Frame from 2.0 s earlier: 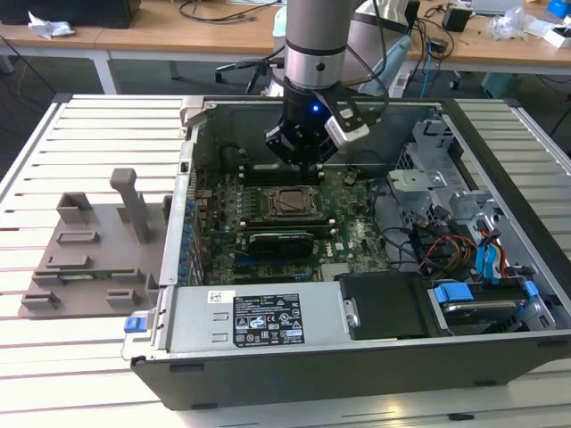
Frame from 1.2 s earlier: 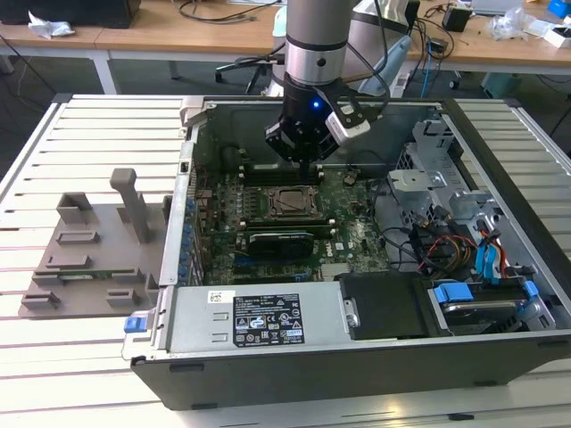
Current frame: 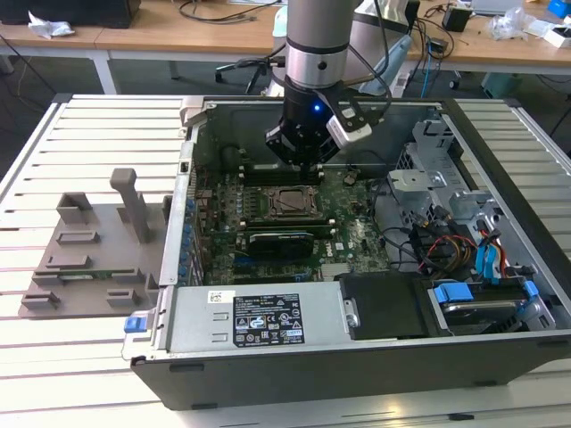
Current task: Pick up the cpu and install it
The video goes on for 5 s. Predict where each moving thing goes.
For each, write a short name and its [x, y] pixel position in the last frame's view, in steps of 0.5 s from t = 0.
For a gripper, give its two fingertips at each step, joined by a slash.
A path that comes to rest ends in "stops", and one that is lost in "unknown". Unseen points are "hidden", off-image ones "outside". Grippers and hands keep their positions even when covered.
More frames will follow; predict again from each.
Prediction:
gripper: [303, 181]/[302, 181] [303, 183]/[303, 183] [303, 186]/[303, 186] [304, 189]/[304, 189] [304, 192]/[304, 192] [305, 197]/[305, 197] [305, 198]/[305, 198] [304, 202]/[304, 202] [300, 206]/[299, 206] [294, 208]/[293, 208] [284, 213]/[284, 213]

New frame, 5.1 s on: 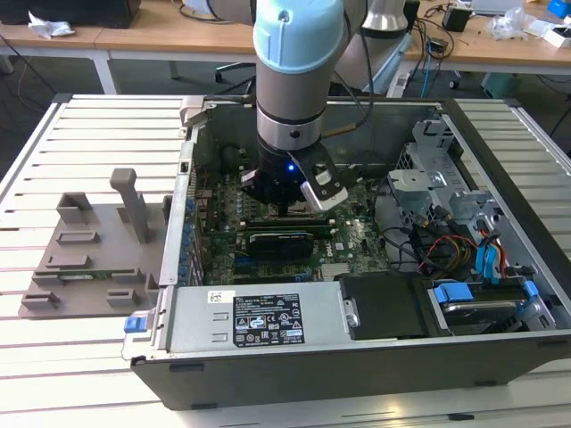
gripper: [283, 214]/[283, 214] [279, 218]/[279, 218] [274, 219]/[273, 219] [269, 218]/[269, 218] [267, 216]/[267, 216] [268, 212]/[267, 212] [272, 208]/[272, 208] [282, 207]/[282, 207] [291, 206]/[291, 206] [294, 201]/[294, 201] [295, 195]/[295, 195]

